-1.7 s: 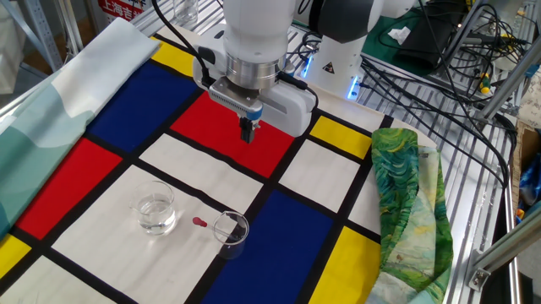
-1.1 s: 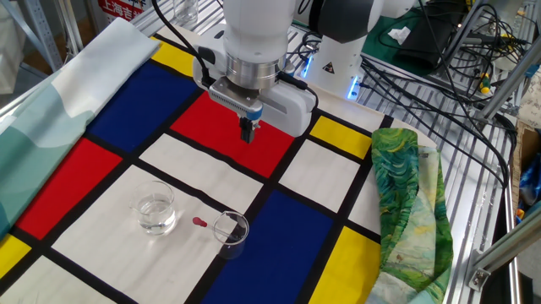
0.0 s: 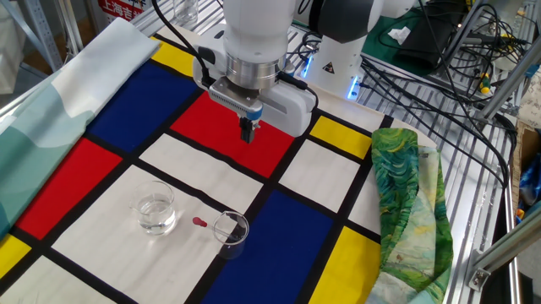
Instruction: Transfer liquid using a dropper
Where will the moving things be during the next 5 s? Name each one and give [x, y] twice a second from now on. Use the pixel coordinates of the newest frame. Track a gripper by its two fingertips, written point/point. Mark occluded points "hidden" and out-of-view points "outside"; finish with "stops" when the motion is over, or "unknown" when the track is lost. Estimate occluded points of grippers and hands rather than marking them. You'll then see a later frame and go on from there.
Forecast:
gripper: [247, 139]/[247, 139] [246, 139]/[246, 139] [247, 138]/[247, 138] [245, 140]/[245, 140] [241, 147]/[241, 147] [237, 153]/[237, 153] [235, 156]/[235, 156] stops

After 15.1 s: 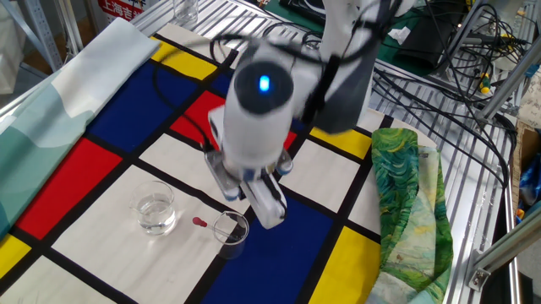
gripper: [241, 194]/[241, 194] [242, 197]/[242, 197] [243, 201]/[243, 201] [241, 191]/[241, 191] [214, 181]/[214, 181] [189, 181]/[189, 181] [199, 199]/[199, 199] [201, 206]/[201, 206] stops

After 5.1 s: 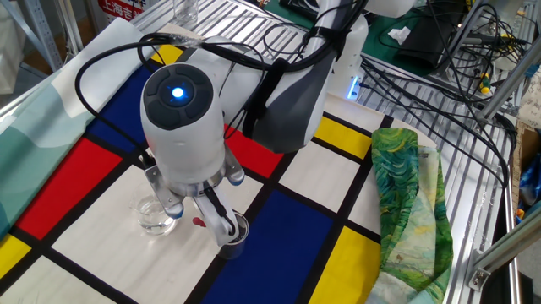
gripper: [201, 207]/[201, 207] [191, 189]/[212, 226] [189, 200]/[206, 239] [189, 202]/[204, 241] [190, 202]/[205, 241] [191, 203]/[205, 241] [197, 204]/[210, 241] stops

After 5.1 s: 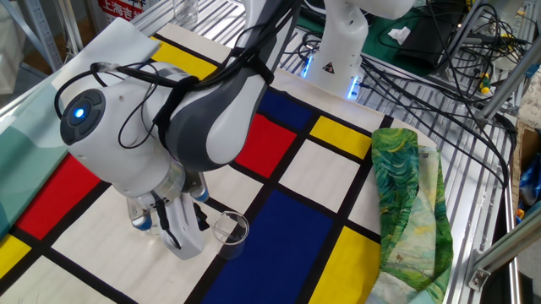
glass dropper with red bulb: [216, 228] [216, 228] [215, 216] [208, 202] [194, 193] [175, 187] [160, 182] [156, 182] [156, 182] [158, 183] [161, 186]
gripper: [197, 205]/[209, 242] [204, 223]/[204, 225] [203, 213]/[203, 215] [195, 191]/[196, 193] [178, 178]/[179, 180] [160, 172]/[161, 173] [155, 168]/[156, 170] [153, 165]/[154, 167] [148, 167]/[149, 168] [152, 170]/[153, 172] [158, 176]/[159, 177]

